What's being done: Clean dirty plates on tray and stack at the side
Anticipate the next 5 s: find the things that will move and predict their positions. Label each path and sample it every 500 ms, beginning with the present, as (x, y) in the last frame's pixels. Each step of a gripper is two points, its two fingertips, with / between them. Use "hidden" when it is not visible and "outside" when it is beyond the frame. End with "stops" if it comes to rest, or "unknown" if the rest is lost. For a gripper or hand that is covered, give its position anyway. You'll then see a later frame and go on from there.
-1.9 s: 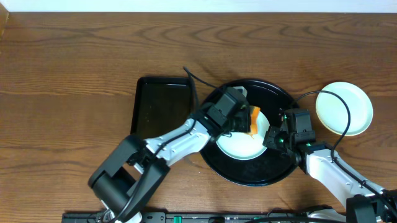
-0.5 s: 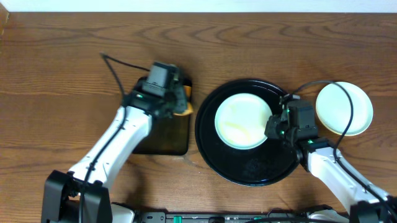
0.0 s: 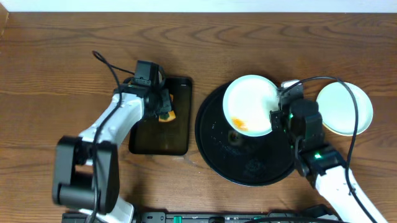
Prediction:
pale green plate: (252, 105) (263, 100) (269, 99) (276, 97) (306, 91) (338, 99) (343, 105) (345, 108) stops
robot's left gripper: (170, 98)/(171, 98) (171, 105)/(172, 104) (170, 93)/(172, 93) (171, 107)/(172, 107) (169, 93)/(171, 93) (165, 99)/(176, 97) (163, 99)/(178, 98) (145, 102)/(168, 99) (134, 113)/(158, 111) (131, 122)/(156, 122) (131, 123)/(157, 122)
robot's right gripper: (282, 97)/(282, 97) (289, 92)/(289, 92) (294, 87)/(294, 87) (299, 96)/(299, 96) (334, 100)/(334, 100) (373, 118)/(373, 118) (364, 110)/(374, 123) (307, 99)/(336, 107) (298, 123)/(329, 129) (302, 132)/(336, 136) (299, 144)/(332, 149)

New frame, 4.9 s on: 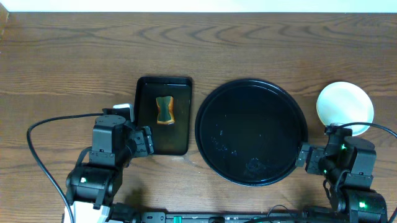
robot's left gripper: (131, 123)/(157, 122) (132, 123)/(157, 122) (132, 123)/(157, 122) (132, 123)/(157, 122) (132, 123)/(157, 122) (132, 123)/(157, 123) (132, 123)/(157, 123) (123, 128)/(148, 127) (110, 120)/(136, 119) (111, 123)/(136, 121) (111, 123)/(136, 121)
robot's right gripper: (300, 143)/(333, 147) (302, 148)/(336, 153) (309, 138)/(347, 141) (299, 122)/(339, 116) (285, 130)/(319, 124) stops

